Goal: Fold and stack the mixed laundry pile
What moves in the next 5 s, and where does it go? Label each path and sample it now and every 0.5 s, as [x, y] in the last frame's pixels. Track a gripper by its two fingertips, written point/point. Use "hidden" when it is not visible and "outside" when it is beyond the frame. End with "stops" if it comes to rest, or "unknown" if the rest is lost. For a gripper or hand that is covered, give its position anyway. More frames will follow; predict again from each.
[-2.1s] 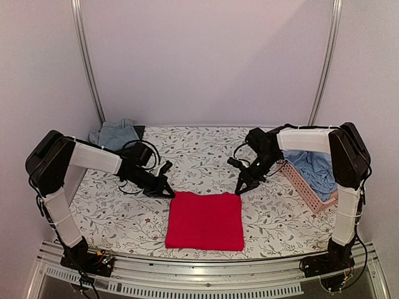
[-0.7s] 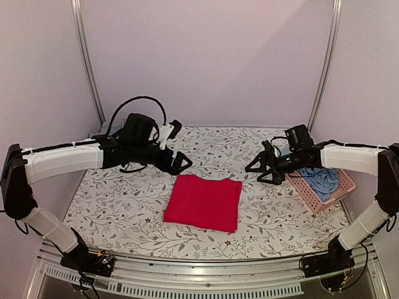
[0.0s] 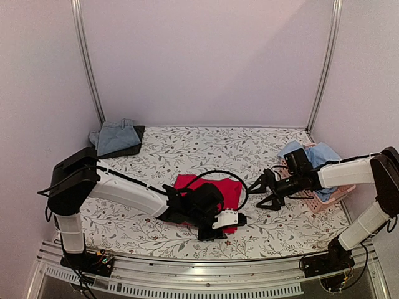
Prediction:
red t-shirt: [204, 203] [204, 202] [206, 202] [208, 202] [215, 204] [266, 179] [263, 175] [220, 193] [218, 194] [215, 197] [215, 197]
robot's left gripper: [226, 228]/[226, 238] [234, 224]/[234, 224] [237, 214]/[237, 214] [236, 213]/[236, 213] [215, 180]/[228, 202] [184, 175]/[202, 191] [156, 175]/[178, 183] [140, 185]/[161, 184] [180, 188]/[194, 188] [188, 192]/[196, 192] [161, 177]/[177, 170]
robot's right gripper: [246, 193]/[256, 206] [241, 200]/[251, 215] [233, 200]/[241, 217] [223, 193]/[226, 201] [230, 193]/[231, 194] [270, 160]/[271, 160] [248, 161]/[249, 160] [182, 193]/[194, 192] [226, 159]/[233, 163] [227, 205]/[234, 206] [192, 194]/[201, 188]

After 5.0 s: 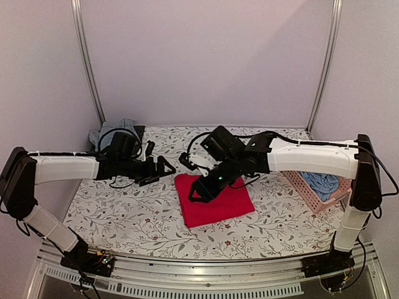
red t-shirt: [214, 197] [214, 197] [214, 197] [211, 196] [203, 199] [191, 175] [170, 150] [149, 134] [130, 124] [122, 130] [117, 135]
robot's left gripper: [159, 178]/[175, 171] [149, 196]/[163, 183] [147, 204]/[160, 187] [164, 203]/[174, 185] [180, 201]/[184, 192] [183, 166]/[184, 166] [160, 135]/[161, 135] [140, 128]/[140, 128] [124, 113]/[125, 113] [109, 119]/[110, 119] [89, 131]/[103, 131]
robot's right gripper: [190, 199]/[198, 192] [187, 226]/[191, 216] [187, 226]/[188, 224] [180, 210]/[180, 209] [168, 199]/[168, 197] [187, 198]/[196, 186] [215, 179]/[225, 171] [216, 179]/[225, 172] [212, 179]/[221, 172] [213, 182]/[222, 175] [219, 183]/[230, 175]

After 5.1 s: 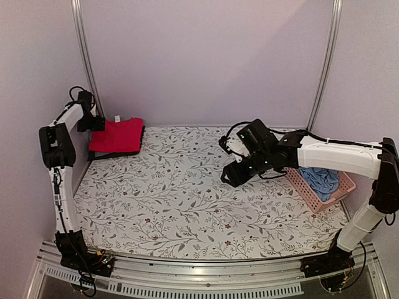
light blue long-sleeved shirt: [314, 167] [314, 167] [311, 169] [310, 156] [309, 126] [235, 98] [195, 94] [165, 95] [177, 129] [213, 173] [214, 169]
pink laundry basket: [317, 179] [317, 179] [315, 180] [313, 174] [311, 170] stops
robot's left gripper: [86, 129]/[103, 129] [98, 93]/[117, 89] [115, 110]/[133, 106] [124, 110]/[142, 104] [141, 97]/[155, 86] [145, 70]/[153, 51] [128, 42]/[129, 19] [117, 106]/[125, 85] [116, 112]/[127, 93] [162, 163]/[181, 160] [191, 157]/[195, 156]
robot's right gripper: [222, 179]/[234, 171] [289, 138]/[308, 142] [299, 177]/[319, 182] [303, 173]/[304, 173] [307, 106]/[308, 107] [231, 56]/[231, 56] [168, 72]/[168, 72] [152, 45]/[152, 46] [211, 91]/[211, 101] [243, 135]/[254, 137] [216, 159]/[228, 157]

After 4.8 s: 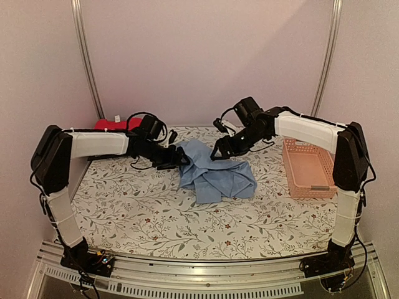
light blue long-sleeved shirt: [213, 173] [215, 161] [214, 164] [214, 165] [212, 151] [208, 136] [198, 119] [181, 100] [175, 97] [209, 103] [210, 145]
robot's left gripper: [175, 166]/[189, 163] [208, 125]/[208, 125] [203, 129]/[203, 129] [173, 141]/[182, 133] [152, 162]/[168, 158] [182, 127]/[196, 133] [203, 143]/[203, 143] [152, 60]/[152, 60] [147, 2]/[147, 2] [235, 21]/[235, 21] [133, 136]/[140, 127]
robot's right gripper: [213, 157]/[225, 155] [241, 149]/[253, 150] [209, 165]/[222, 159] [199, 173]/[203, 170] [205, 94]/[205, 94] [200, 69]/[200, 69] [207, 37]/[207, 37] [246, 10]/[246, 10] [249, 19]/[249, 19] outside [199, 48]/[199, 48]

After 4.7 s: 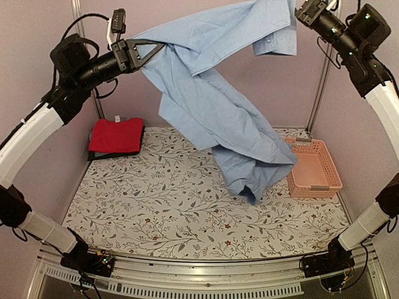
light blue long-sleeved shirt: [225, 98] [197, 186] [196, 187] [193, 184] [195, 186] [196, 188] [196, 188] [196, 188] [198, 186] [201, 183] [201, 183]
robot's left gripper: [164, 43]/[164, 43] [119, 150]/[131, 138] [162, 140]/[175, 144] [172, 106]/[172, 106] [150, 131]/[167, 127] [138, 145]/[156, 141] [137, 148]/[155, 144] [139, 146]/[156, 141] [139, 145]/[157, 140] [140, 148]/[157, 142] [140, 148]/[158, 143]
robot's right gripper: outside [175, 110]/[175, 110] [176, 122]/[176, 122] [216, 109]/[222, 114] [241, 171]/[253, 170] [236, 201]/[247, 195] [231, 167]/[236, 164] [231, 200]/[241, 191] [232, 181]/[232, 181] [250, 151]/[259, 150] [224, 167]/[233, 161]

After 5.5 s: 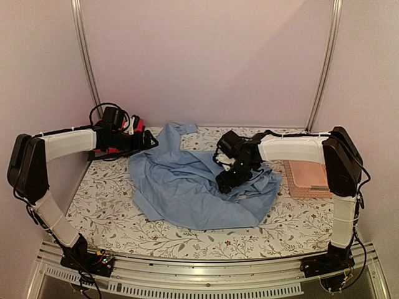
light blue long-sleeved shirt: [201, 183] [201, 183] [201, 183] [230, 171] [229, 172] [228, 174] [191, 182] [189, 182] [190, 181] stops
robot's left gripper: [140, 150]/[158, 144] [140, 149]/[157, 143] [139, 150]/[156, 144] [136, 152]/[154, 145] [174, 178]/[191, 181] [183, 189]/[198, 195] [139, 161]/[157, 165] [172, 199]/[186, 213] [153, 214]/[169, 220] [119, 176]/[135, 163] [124, 209]/[138, 195]
robot's right gripper: [221, 191]/[236, 182] [231, 185]/[237, 181] [241, 162]/[241, 161] [266, 111]/[281, 110] [251, 122]/[266, 121] [247, 152]/[260, 151] [243, 160]/[255, 160] [221, 191]/[231, 189] [237, 201]/[247, 201] [240, 194]/[249, 189] [250, 218]/[260, 210]

